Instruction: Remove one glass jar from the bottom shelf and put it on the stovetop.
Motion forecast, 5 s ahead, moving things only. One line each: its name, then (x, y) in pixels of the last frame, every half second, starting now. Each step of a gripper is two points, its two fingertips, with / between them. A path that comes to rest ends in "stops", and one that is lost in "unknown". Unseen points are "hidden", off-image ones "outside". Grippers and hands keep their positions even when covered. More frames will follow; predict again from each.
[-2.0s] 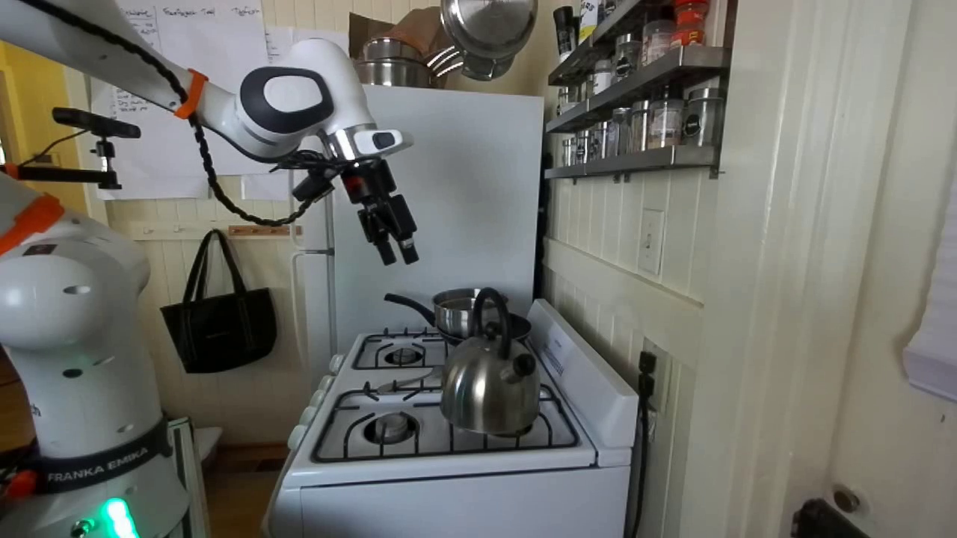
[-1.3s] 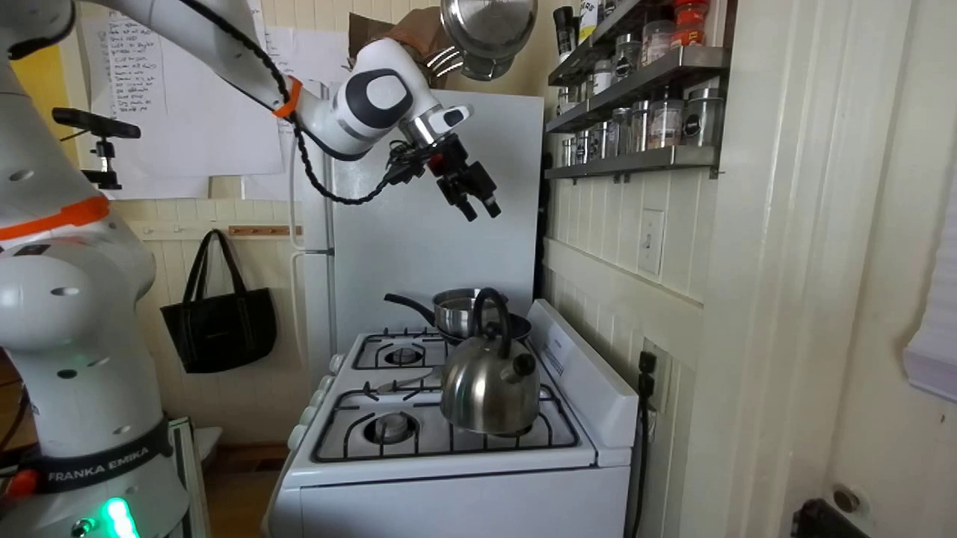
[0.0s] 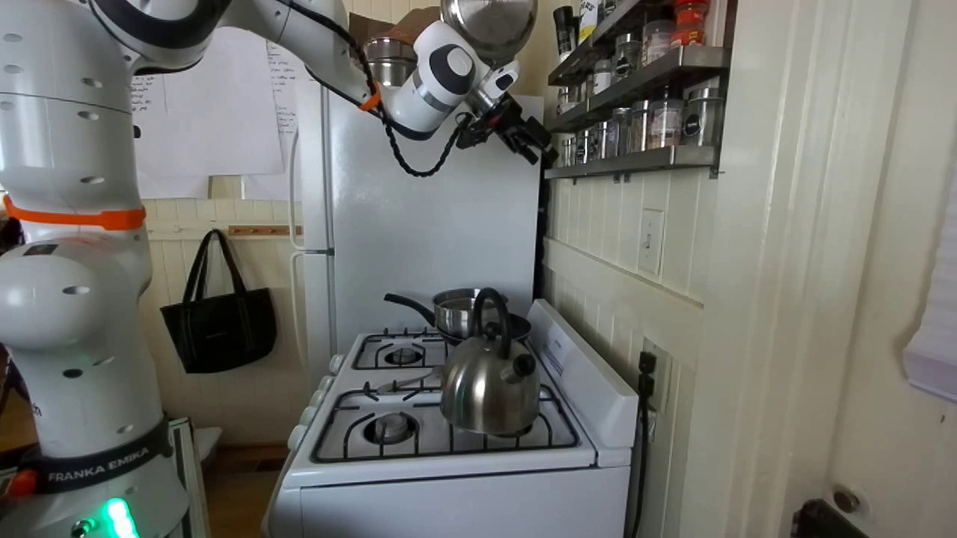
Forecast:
gripper: (556, 158)/(537, 162) (567, 156)/(548, 159) (580, 157)/(562, 160) (588, 152)/(571, 155) (594, 150)/(577, 154) (597, 145)/(580, 150) (594, 146)/(584, 150) (594, 146)/(585, 149) (594, 147)/(584, 152) (594, 151)/(584, 157) (585, 155)/(575, 161)

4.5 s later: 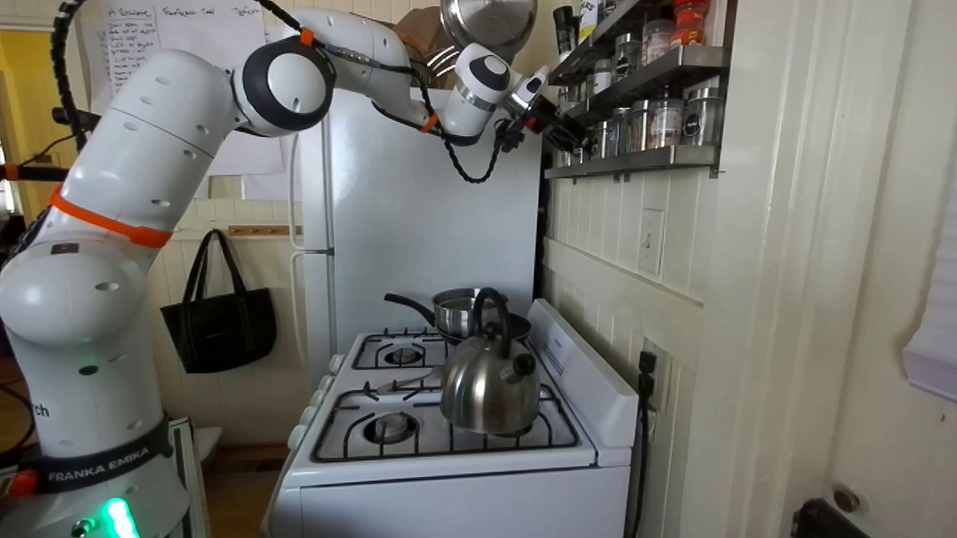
small glass spice jar: (586, 146) (586, 146) (586, 146) (586, 146) (586, 146) (586, 146) (585, 146) (583, 146) (564, 146) (543, 153) (519, 156)
gripper: (594, 151)/(584, 156) (586, 155)/(575, 161) (583, 144)/(572, 152) (584, 139)/(573, 146) (589, 139)/(576, 146) (590, 143)/(583, 148) (590, 143)/(583, 147) (587, 139)/(580, 146) (572, 134)/(565, 143) (550, 144)/(542, 152) (530, 149)/(518, 150)

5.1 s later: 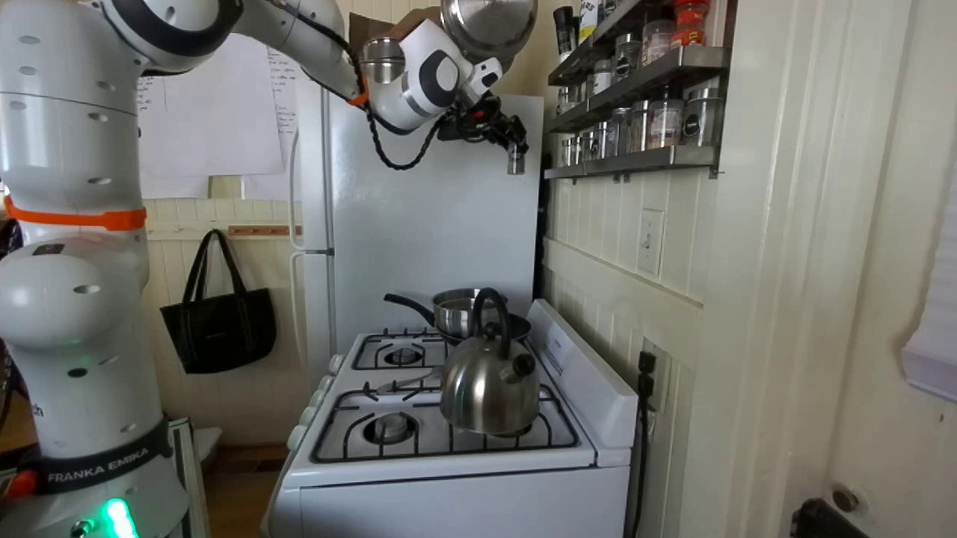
small glass spice jar: (516, 157) (479, 178) (442, 199) (435, 206) (440, 244) (421, 261) (408, 259) (410, 271) (412, 284) (404, 303) (396, 323)
gripper: (525, 151)/(513, 152) (463, 185)/(451, 180) (447, 204)/(436, 198) (445, 205)/(433, 199) (449, 241)/(438, 237) (428, 260)/(419, 255) (416, 258)/(408, 253) (420, 266)/(412, 261) (420, 283)/(413, 276) (411, 306)/(404, 299) (404, 324)/(397, 317)

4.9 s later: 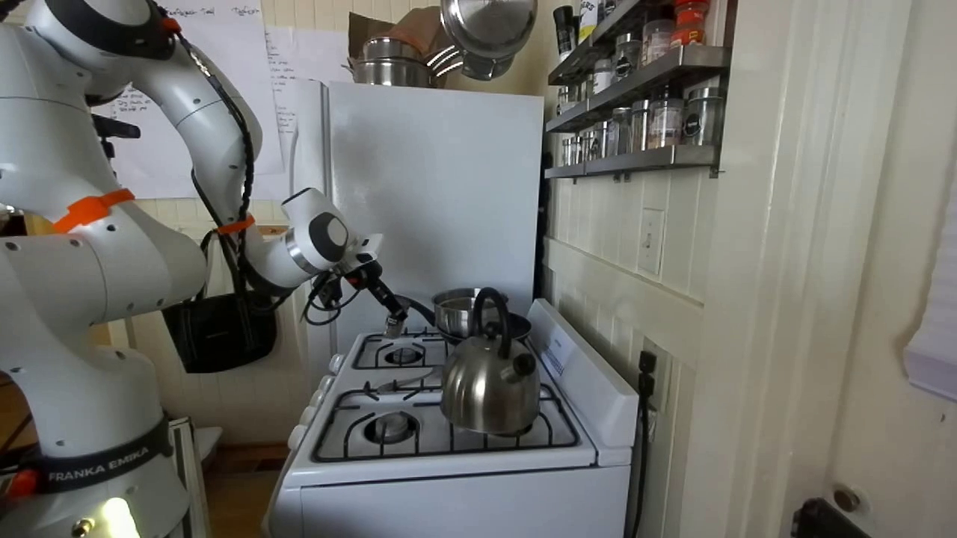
small glass spice jar: (396, 318) (396, 335) (397, 337) (395, 346) (395, 355) stops
gripper: (403, 320)/(397, 314) (403, 335)/(397, 328) (404, 335)/(398, 328) (400, 350)/(394, 343) (403, 357)/(397, 350) (407, 355)/(401, 349) (406, 357)/(400, 351) (404, 359)/(394, 350) (401, 361)/(390, 349) (378, 362)/(375, 349) (346, 355)/(352, 344)

